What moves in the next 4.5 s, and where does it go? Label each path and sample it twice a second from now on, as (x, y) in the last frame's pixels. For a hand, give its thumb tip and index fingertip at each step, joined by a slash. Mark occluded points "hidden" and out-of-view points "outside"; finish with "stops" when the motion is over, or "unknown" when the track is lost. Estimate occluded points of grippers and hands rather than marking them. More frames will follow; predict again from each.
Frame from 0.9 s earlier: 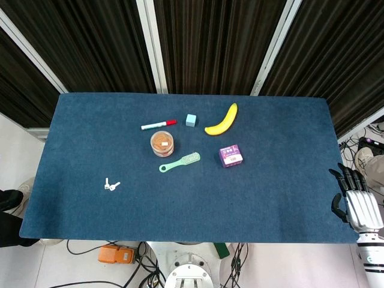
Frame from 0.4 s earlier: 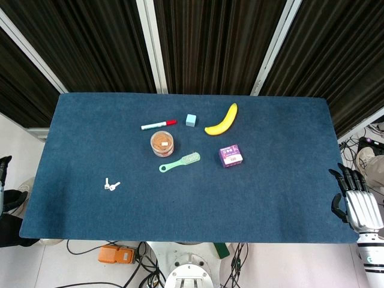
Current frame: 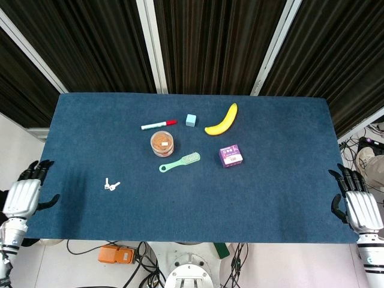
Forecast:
left robot hand: (59, 195)/(53, 162) (91, 192)/(94, 170) (95, 191)/(98, 176) (101, 192)/(104, 182) (106, 191)/(108, 185) (109, 189)/(109, 185) (109, 189)/(109, 185) (110, 188)/(110, 185) (110, 185)/(111, 182) (110, 179)/(111, 177)

